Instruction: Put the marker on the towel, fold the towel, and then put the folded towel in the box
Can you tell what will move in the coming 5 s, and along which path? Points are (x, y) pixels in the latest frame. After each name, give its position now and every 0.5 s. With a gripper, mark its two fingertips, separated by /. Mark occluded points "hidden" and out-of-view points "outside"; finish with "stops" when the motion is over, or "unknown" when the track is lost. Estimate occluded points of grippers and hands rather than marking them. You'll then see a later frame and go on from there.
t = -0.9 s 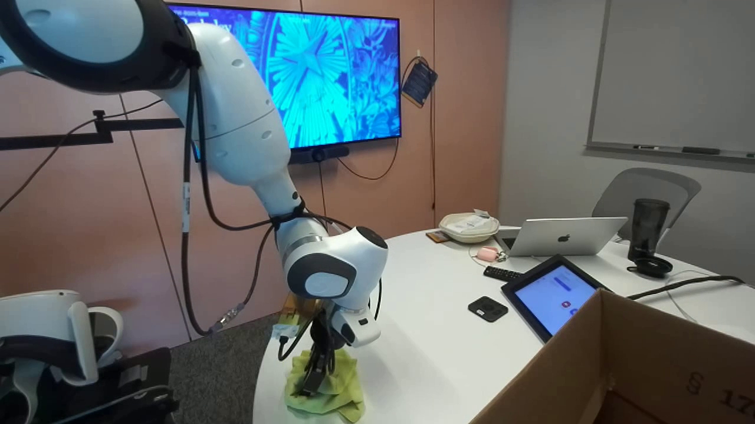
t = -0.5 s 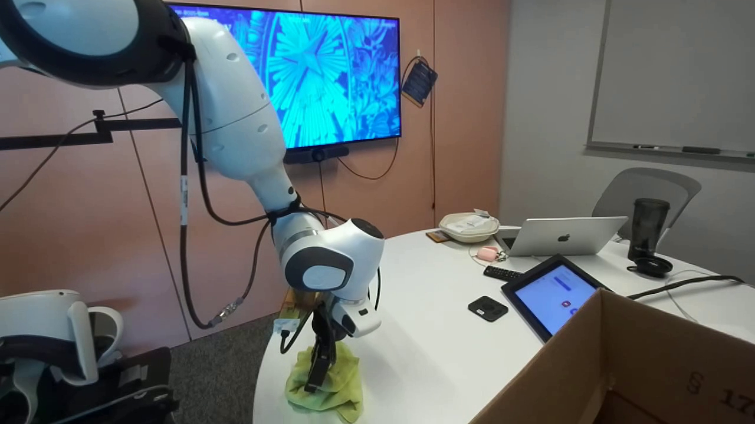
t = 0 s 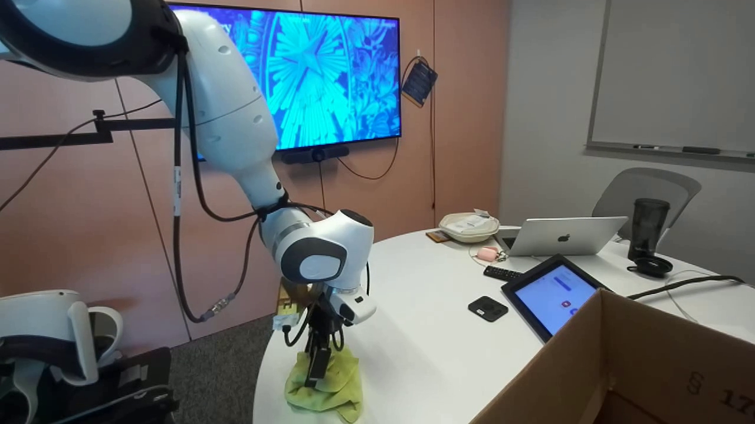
green towel: (324, 382) (328, 386) (336, 384) (341, 379) (344, 375) (349, 372) (356, 366) (371, 348) (390, 327) (412, 304) (450, 274)
gripper: (311, 385)/(310, 353) (327, 412)/(315, 381) (347, 402)/(328, 373) (355, 389)/(334, 361) (357, 387)/(336, 359) (361, 391)/(345, 365) (362, 384)/(357, 373) (369, 369)/(368, 368) (390, 340)/(390, 339) (417, 319)/(416, 317) (454, 288)/(454, 286)

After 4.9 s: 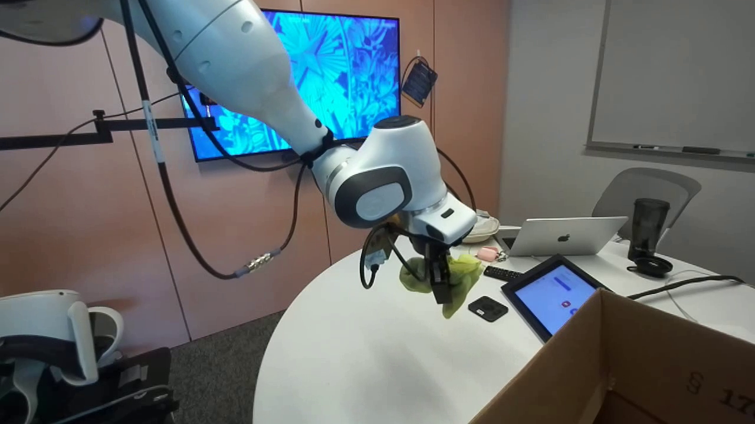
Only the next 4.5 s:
green towel: (442, 279) (499, 246) (586, 240) (628, 297) (669, 353) (702, 398) hidden hidden hidden hidden
gripper: (449, 293)/(449, 291) (507, 261)/(507, 259) (590, 262)/(590, 260) (671, 312)/(674, 309) (699, 404)/(703, 401) outside outside outside (618, 400)/(685, 357) (539, 303)/(565, 267)

